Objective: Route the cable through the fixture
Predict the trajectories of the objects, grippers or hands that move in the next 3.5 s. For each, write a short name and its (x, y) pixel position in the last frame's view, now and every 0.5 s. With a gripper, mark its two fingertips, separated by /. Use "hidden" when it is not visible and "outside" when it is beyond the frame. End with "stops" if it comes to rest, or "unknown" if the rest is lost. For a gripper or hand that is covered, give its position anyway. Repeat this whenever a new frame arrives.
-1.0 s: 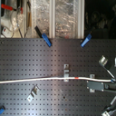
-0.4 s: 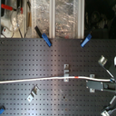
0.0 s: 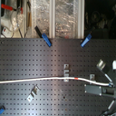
white cable with red band: (55, 78) (52, 78) (49, 78) (47, 78) (46, 78) stops
robot's right gripper: (108, 84)/(107, 83) (99, 82)/(99, 80) (93, 82)/(93, 81) (86, 85)/(86, 84) (83, 84)/(83, 83) (82, 84)/(83, 83) (82, 85)/(82, 84) (83, 83)/(83, 81)

